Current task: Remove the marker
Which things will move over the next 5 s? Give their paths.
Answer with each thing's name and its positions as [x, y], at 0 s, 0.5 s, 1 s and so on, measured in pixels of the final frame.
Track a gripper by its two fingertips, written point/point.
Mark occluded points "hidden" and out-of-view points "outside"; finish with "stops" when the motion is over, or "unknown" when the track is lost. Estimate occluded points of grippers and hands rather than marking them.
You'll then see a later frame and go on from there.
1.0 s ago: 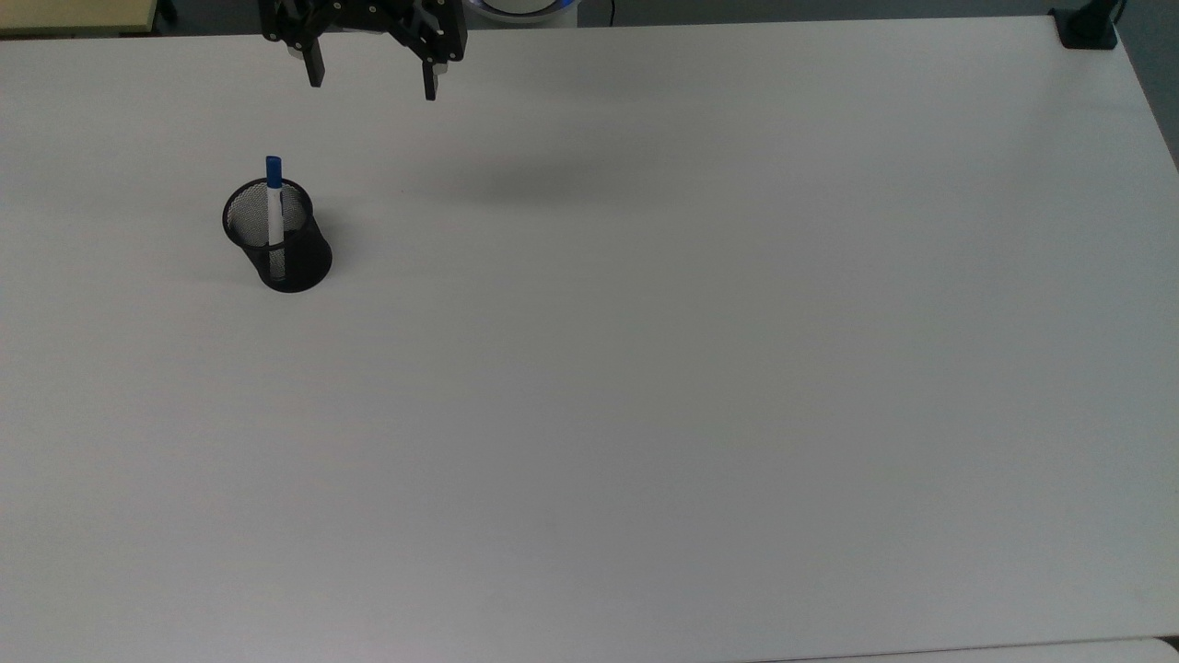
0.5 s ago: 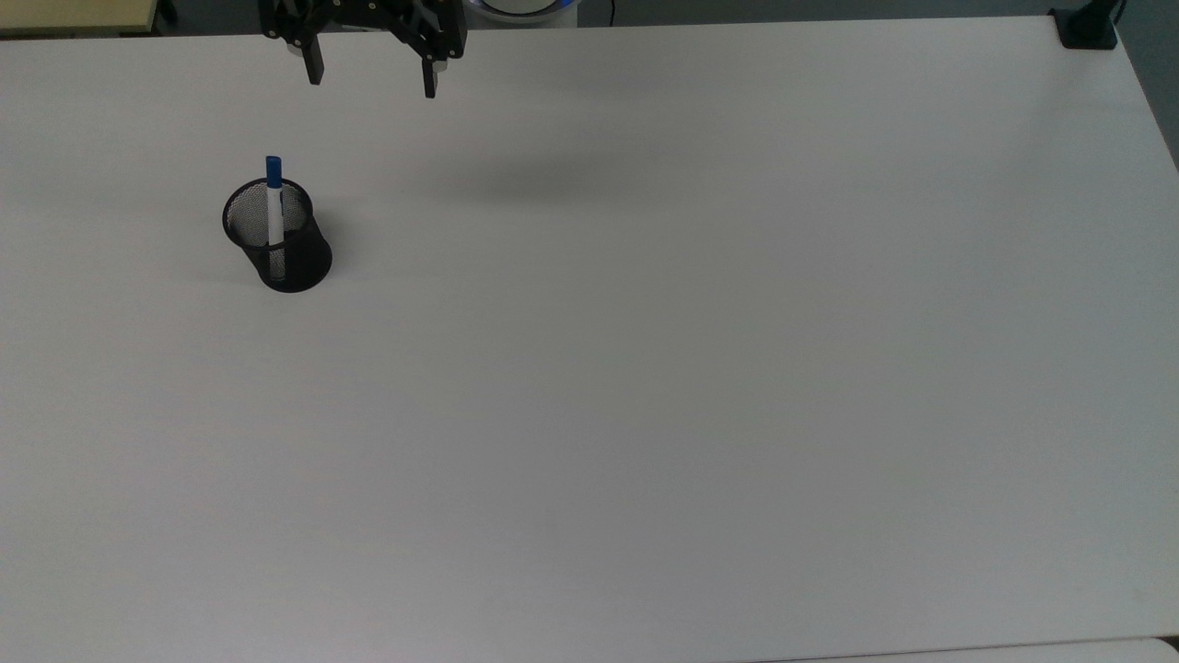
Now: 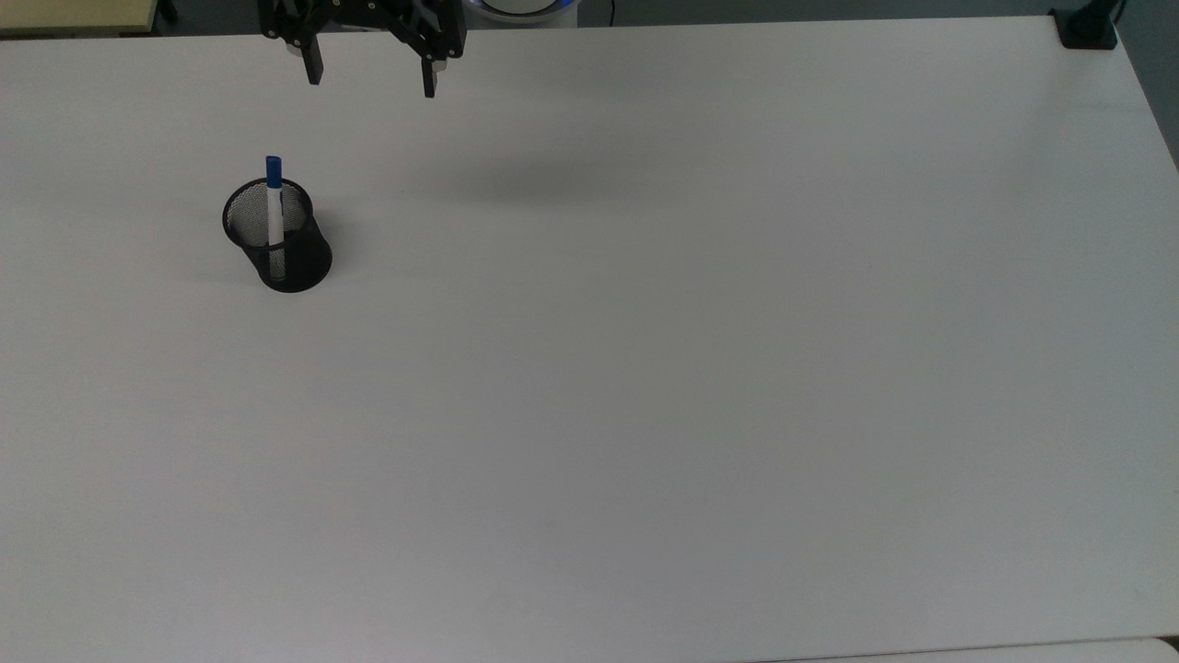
white marker with blue cap: [276, 219] [276, 219] [276, 219] [276, 219] [280, 219] [215, 186] [274, 86] [393, 37] [460, 105] [483, 132] [496, 153]
black mesh pen cup: [276, 234] [276, 234] [276, 234] [276, 234] [280, 236] [261, 265] stops
black two-finger gripper: [313, 83]/[429, 96] [237, 54]/[349, 42] [217, 136]/[320, 132] [246, 168]/[304, 167] [265, 175]/[288, 175] [201, 124]/[228, 126] [248, 27]/[274, 26] [358, 0]/[384, 0] [438, 59]/[460, 59] [463, 94]/[485, 94] [479, 122]/[501, 124]

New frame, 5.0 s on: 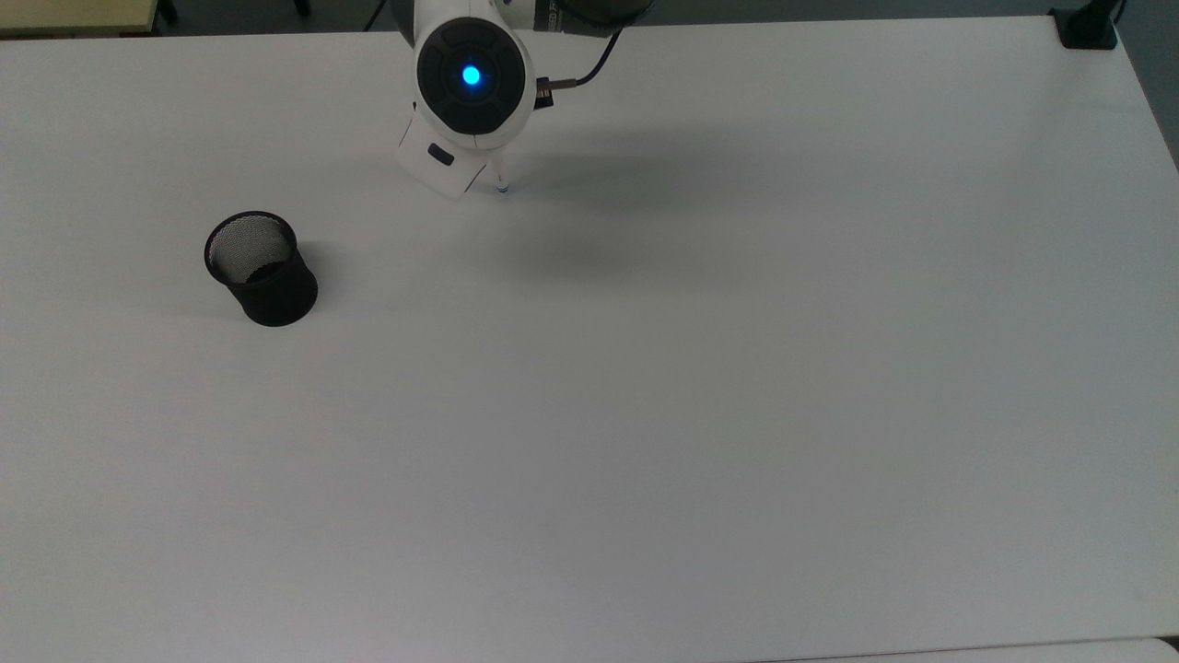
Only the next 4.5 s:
white marker with blue cap: [496, 153] [498, 158] [499, 167] [499, 193] [499, 222] [494, 249] stops
black two-finger gripper: [479, 122]/[501, 123] [483, 129]/[505, 131] [486, 146]/[508, 148] [486, 193]/[509, 195] [486, 248]/[509, 251] [457, 268]/[528, 275] [439, 239]/[531, 251] [398, 115]/[504, 134] [355, 16]/[467, 40] [326, 40]/[444, 56]

